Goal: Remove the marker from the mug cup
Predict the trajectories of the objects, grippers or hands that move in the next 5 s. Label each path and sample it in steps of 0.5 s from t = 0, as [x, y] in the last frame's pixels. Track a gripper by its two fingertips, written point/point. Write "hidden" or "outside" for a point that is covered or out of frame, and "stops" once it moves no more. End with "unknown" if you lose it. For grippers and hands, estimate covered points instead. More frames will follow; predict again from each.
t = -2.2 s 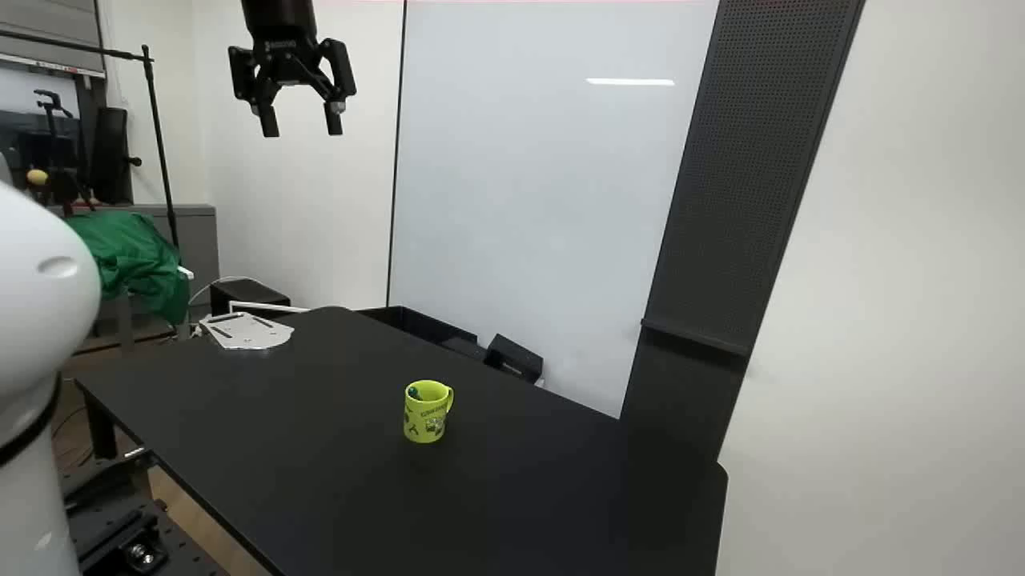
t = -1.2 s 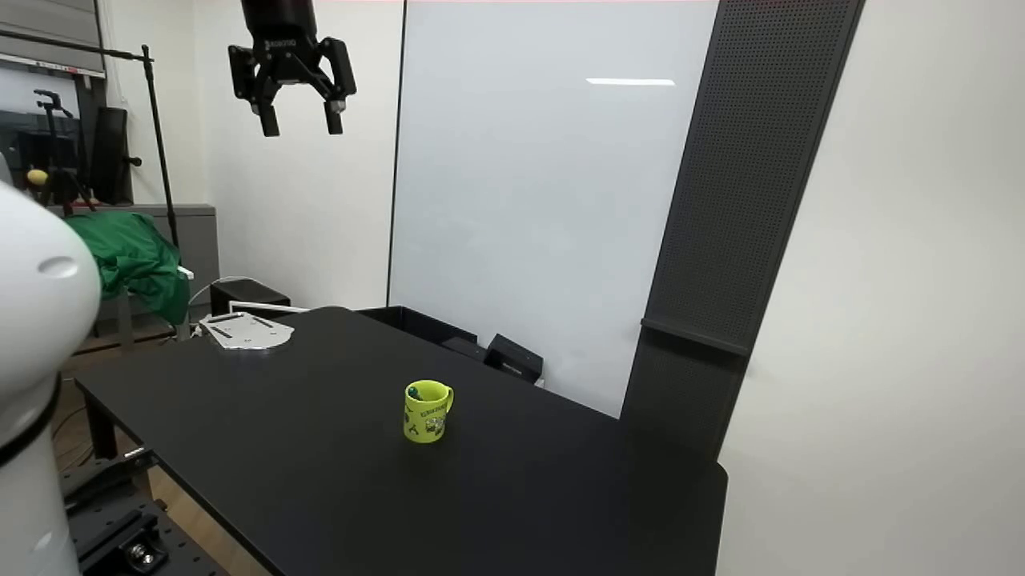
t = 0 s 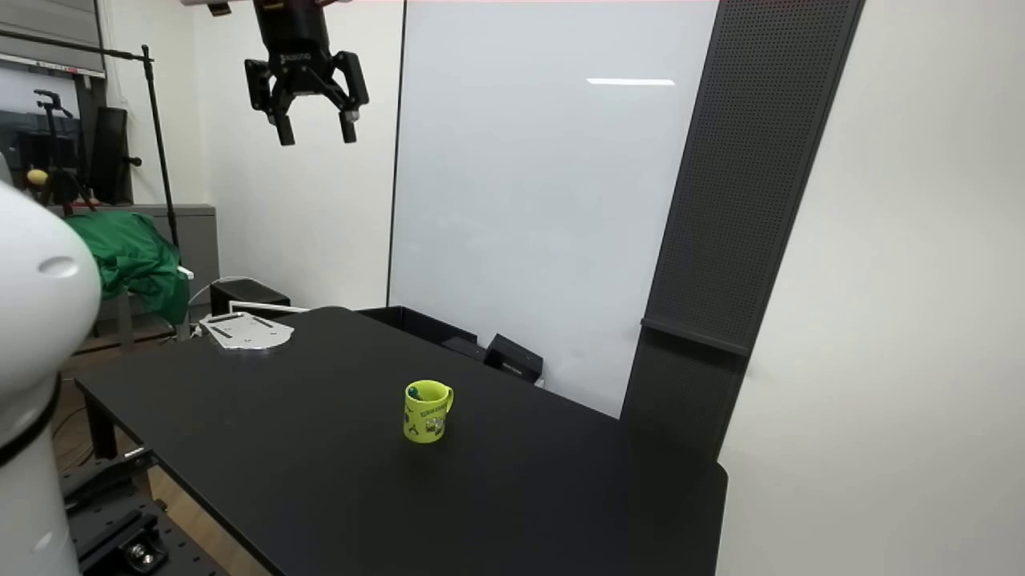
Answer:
gripper: [349, 142]/[292, 144] [365, 153]/[309, 156] [377, 161]/[321, 163] [391, 166]/[336, 169] [410, 193]/[358, 195] [409, 191]/[357, 193] [410, 202]/[359, 204] [420, 218]/[370, 221] [435, 244]/[387, 247] [440, 270]/[393, 271] [440, 272]/[393, 274]

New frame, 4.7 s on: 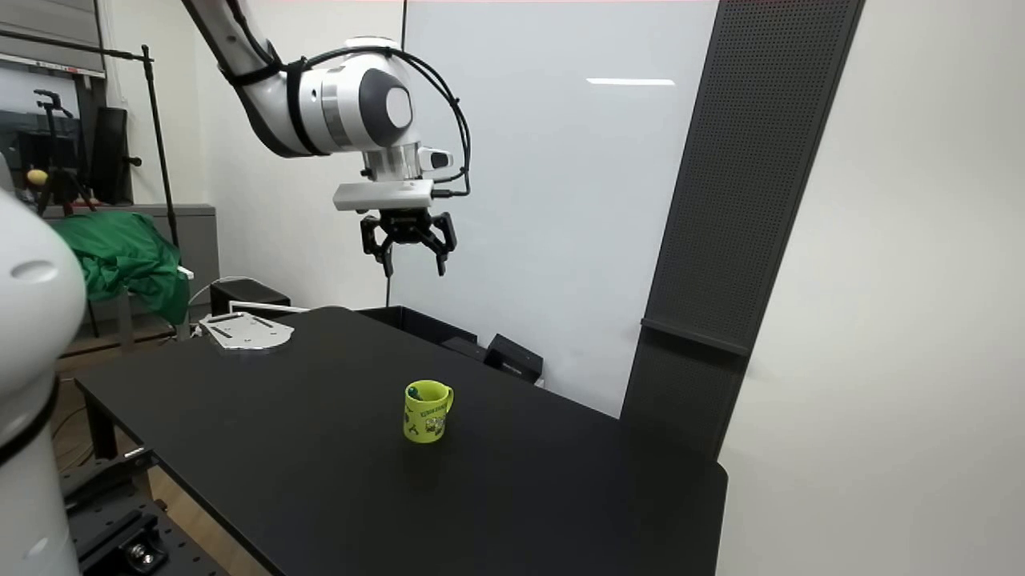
gripper: [440, 272]/[393, 274] [440, 272]/[392, 274] [433, 291]/[385, 293] [429, 318]/[383, 320] [431, 346]/[385, 350] [430, 346]/[384, 350] [427, 357]/[380, 360] [420, 365]/[374, 370] [427, 384]/[381, 392] [434, 385]/[389, 397] [432, 385]/[389, 398]

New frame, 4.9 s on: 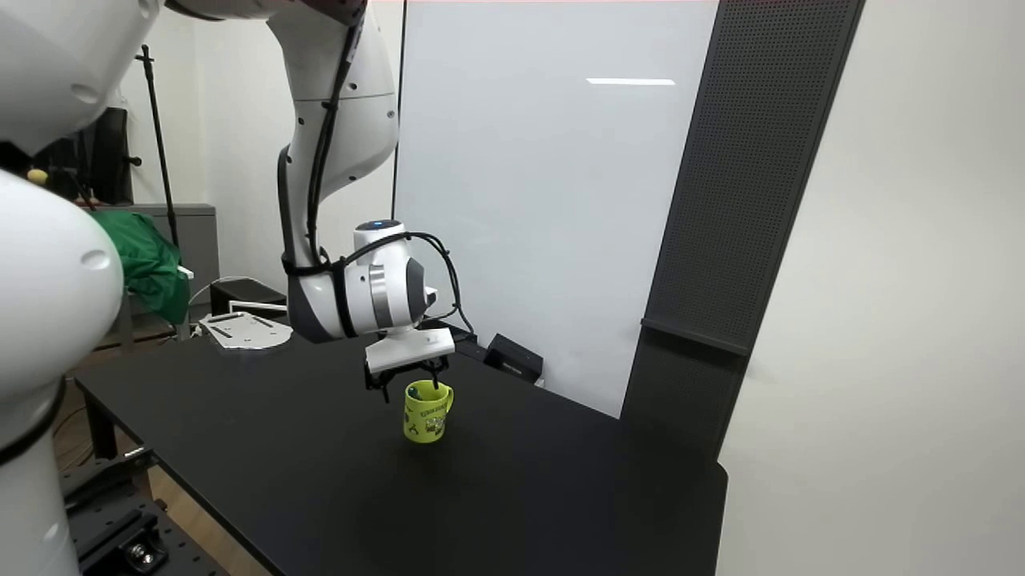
green marker: [423, 411] [423, 411] [423, 411] [428, 409] [429, 405] [433, 384] [437, 362] [445, 370] [447, 406] [444, 452] [440, 484]
gripper: [434, 385]/[390, 397] [427, 386]/[391, 398] [420, 389]/[406, 394] [423, 387]/[412, 391] [427, 385]/[416, 388] [429, 364]/[418, 366] [436, 344]/[424, 345] [445, 344]/[433, 344] [454, 373]/[442, 371] [454, 426]/[442, 422] [449, 467]/[438, 461]

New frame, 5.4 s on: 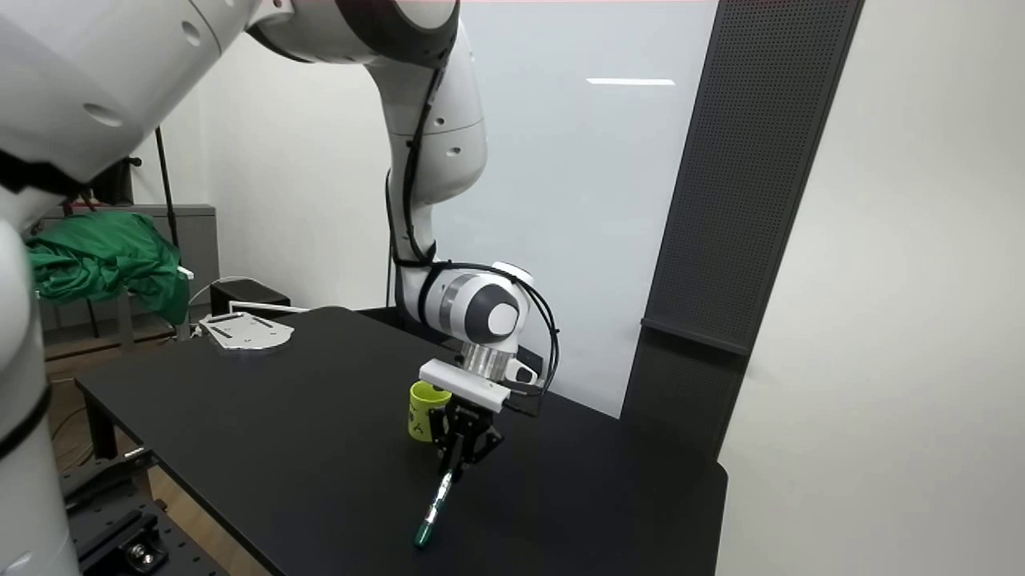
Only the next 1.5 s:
green marker: [436, 507] [446, 513] [459, 518] [471, 523]
gripper: [457, 479]/[445, 473] [467, 482]/[453, 477] [482, 474]/[445, 464] [486, 473]/[440, 460]

